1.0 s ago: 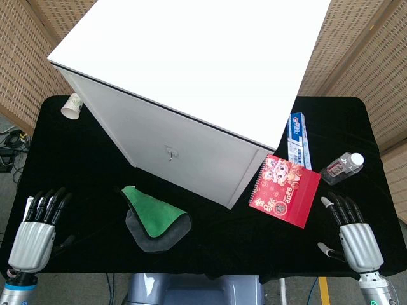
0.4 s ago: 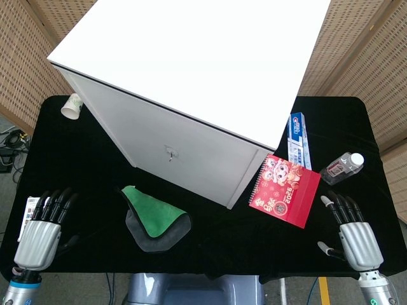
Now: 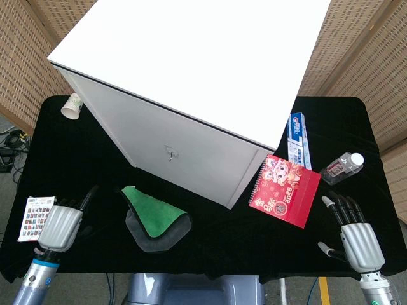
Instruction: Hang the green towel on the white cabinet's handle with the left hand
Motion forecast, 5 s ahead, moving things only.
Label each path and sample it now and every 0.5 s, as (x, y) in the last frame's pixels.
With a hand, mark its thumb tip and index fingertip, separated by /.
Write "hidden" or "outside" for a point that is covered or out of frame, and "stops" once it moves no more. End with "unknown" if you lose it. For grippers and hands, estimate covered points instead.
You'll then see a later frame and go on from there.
green and gray towel: (156, 220) (156, 220) (156, 220) (156, 220) (155, 219) (156, 219) (164, 212) (168, 212) (170, 210) (166, 203) (157, 200)
left robot hand: (91, 228)/(97, 186) (121, 210)/(129, 185) (130, 202)/(135, 189) (131, 198)/(136, 192) (136, 199)/(141, 196) (151, 210)/(156, 210) (159, 204)/(164, 205) (164, 204)/(169, 206) (167, 202)/(172, 203) (162, 194)/(167, 196) (145, 200)/(149, 187)
right robot hand: (319, 243)/(323, 198) (321, 242)/(326, 196) (322, 241)/(328, 195) stops

